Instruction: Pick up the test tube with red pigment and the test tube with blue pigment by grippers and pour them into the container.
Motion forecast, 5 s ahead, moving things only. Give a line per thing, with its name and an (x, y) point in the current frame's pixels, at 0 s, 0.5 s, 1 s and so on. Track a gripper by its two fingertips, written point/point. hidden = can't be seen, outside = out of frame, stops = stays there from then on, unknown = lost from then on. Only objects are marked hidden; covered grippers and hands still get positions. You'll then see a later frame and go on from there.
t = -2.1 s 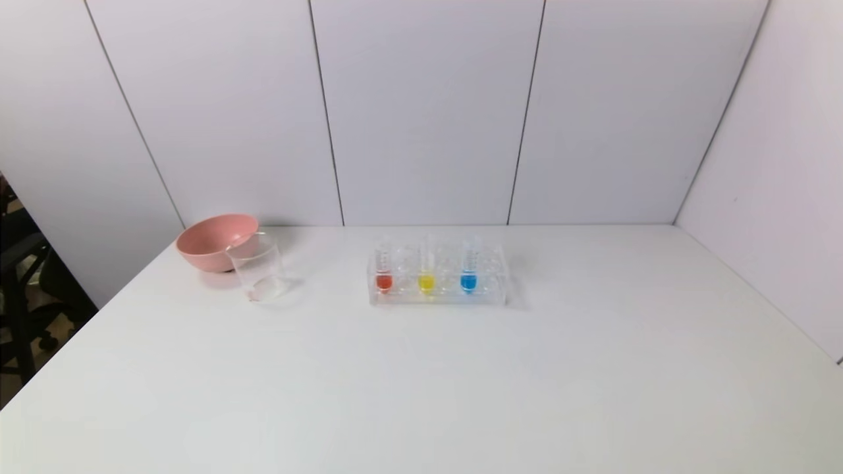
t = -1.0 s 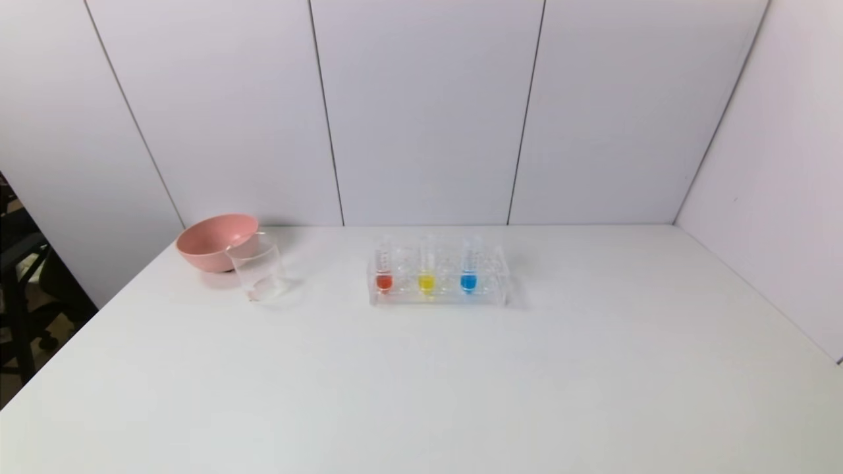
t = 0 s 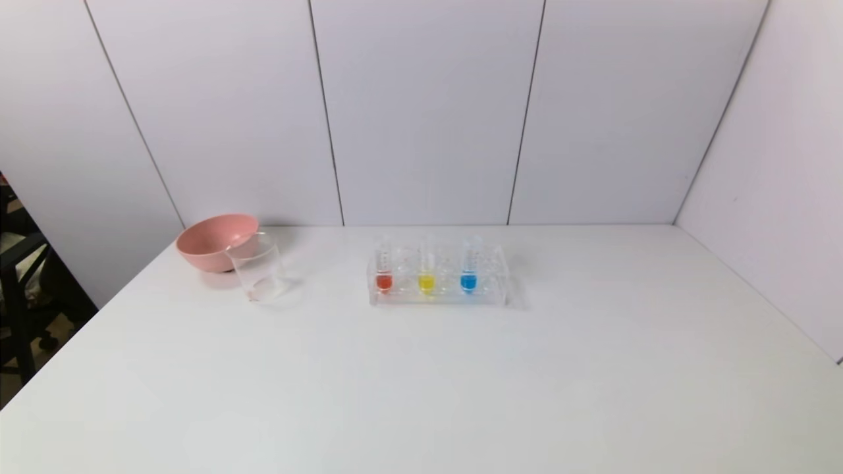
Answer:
robot's left gripper: outside outside outside outside outside/(10, 320) (38, 207)/(124, 207) (144, 171)/(207, 174) (227, 169)/(270, 179) (285, 188)/(302, 218) (313, 203)/(316, 239) (342, 210)/(345, 245)

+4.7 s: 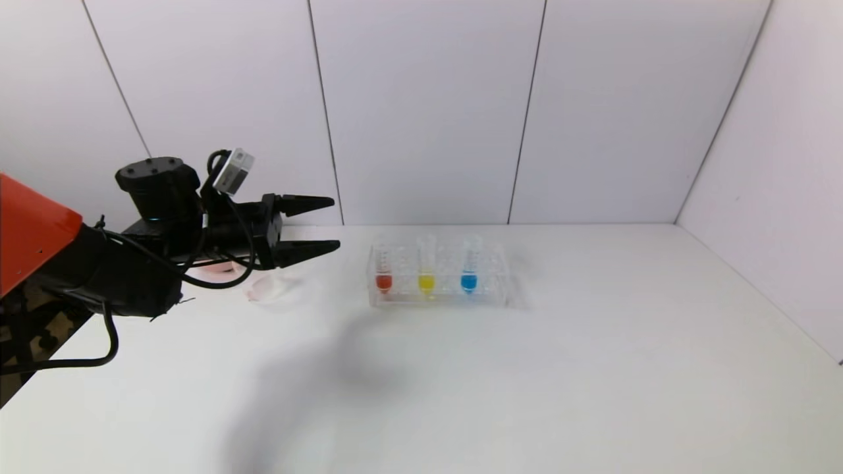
test tube with red pigment: (383, 266) (383, 266) (383, 266) (383, 266) (383, 266) (383, 266) (383, 266) (382, 266) (382, 260) (381, 242) (368, 219)
robot's left gripper: (327, 204)/(330, 240) (351, 215)/(354, 250) (363, 220)/(358, 257) (379, 227)/(374, 262) (389, 236)/(384, 268) (391, 240)/(387, 270) (391, 243)/(387, 264) (390, 250)/(389, 257) (391, 245)/(390, 252) (389, 222)/(388, 229) (381, 200)/(379, 206)

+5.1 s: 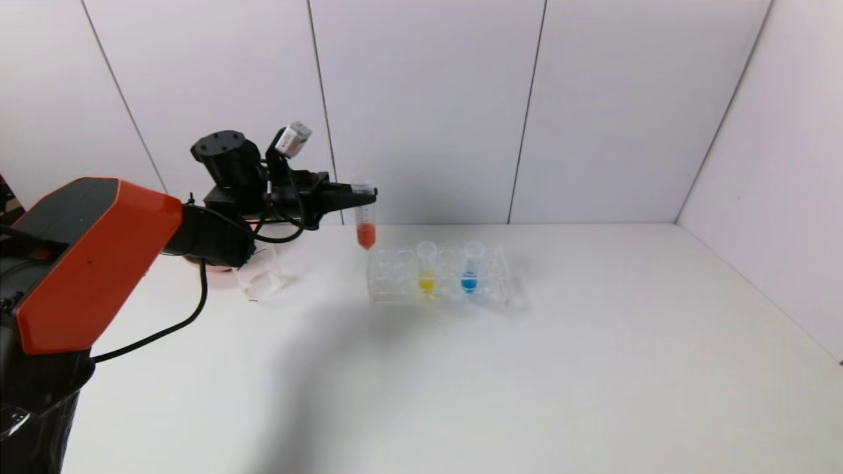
test tube with red pigment: (364, 213) (315, 174) (289, 161) (289, 159) (287, 162) (291, 168) (293, 165) (295, 162) (294, 159) stops
robot's left gripper: (370, 189)/(368, 194) (321, 147)/(319, 148) (293, 135)/(290, 135) (295, 132)/(292, 132) (294, 133)/(290, 133) (298, 141)/(294, 141) (299, 140)/(297, 140) (297, 134)/(296, 133) (295, 132)/(294, 131) stops

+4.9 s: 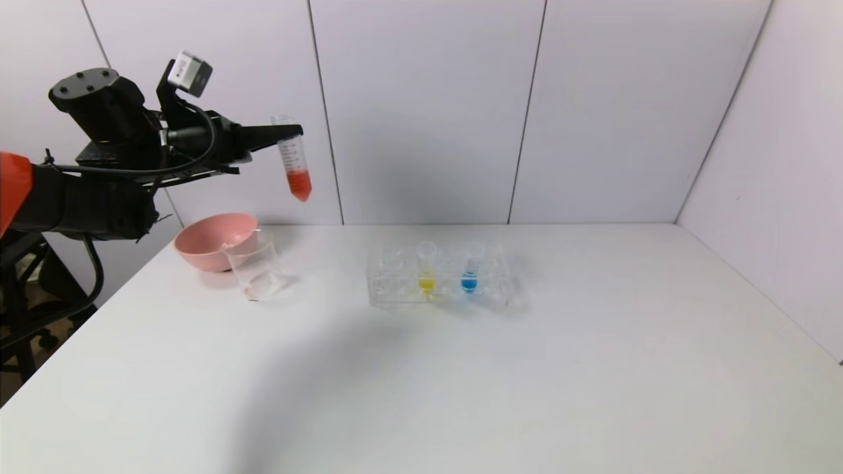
test tube with red pigment: (292, 157) (292, 147) (291, 143) (283, 134) (266, 144) (243, 152) (224, 154) (217, 155) (196, 164) (171, 188) (165, 200)
robot's left gripper: (295, 129)/(294, 127) (294, 121)/(294, 117) (291, 116)/(292, 110) (280, 110)/(284, 102) (259, 121)/(269, 117) (235, 131)/(248, 130) (218, 131)/(232, 130) (209, 131)/(224, 130) (190, 146)/(204, 145) (163, 167)/(179, 166) (161, 176)/(176, 178)

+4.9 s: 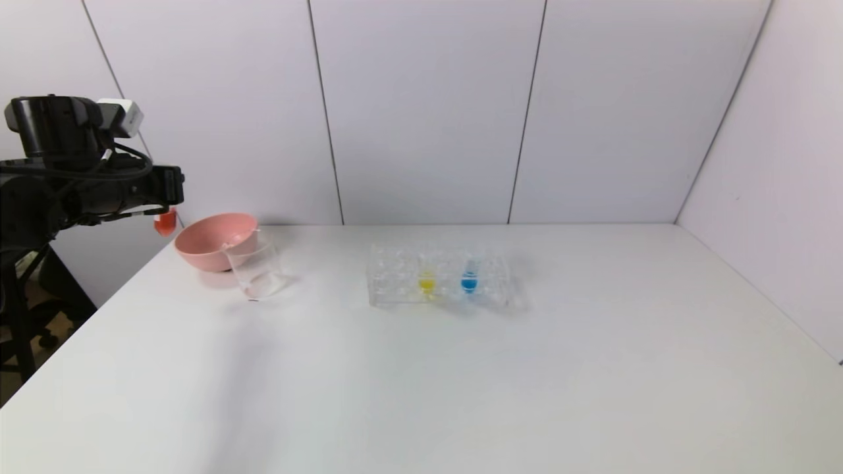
test tube with red pigment: (166, 200) (156, 198) (166, 203) (176, 208) (186, 213) stops
robot's left gripper: (161, 177)/(176, 178) (157, 175)/(172, 178) (175, 178)/(189, 182) (183, 184)/(195, 188) (193, 194)/(205, 198) (204, 199)/(213, 204) (202, 196)/(209, 205) (203, 198)/(207, 210) stops

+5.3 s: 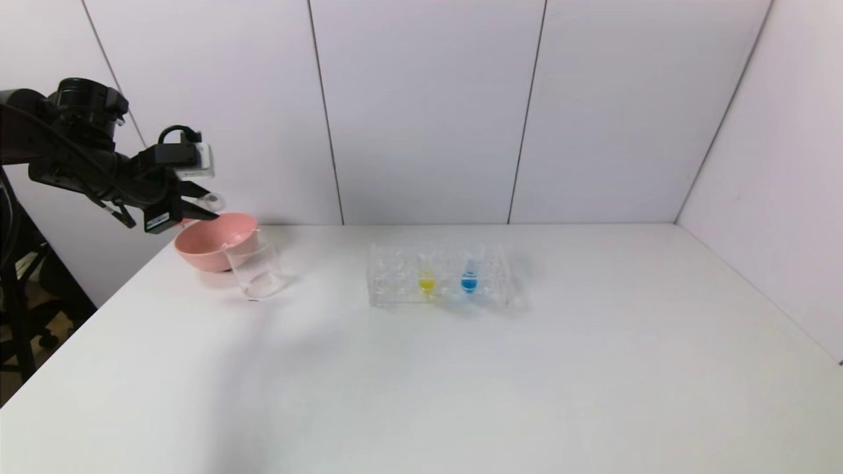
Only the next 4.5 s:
robot's left gripper: (211, 201)/(213, 213) (216, 203)/(217, 215) (213, 206)/(214, 218) (214, 211)/(215, 223) stops

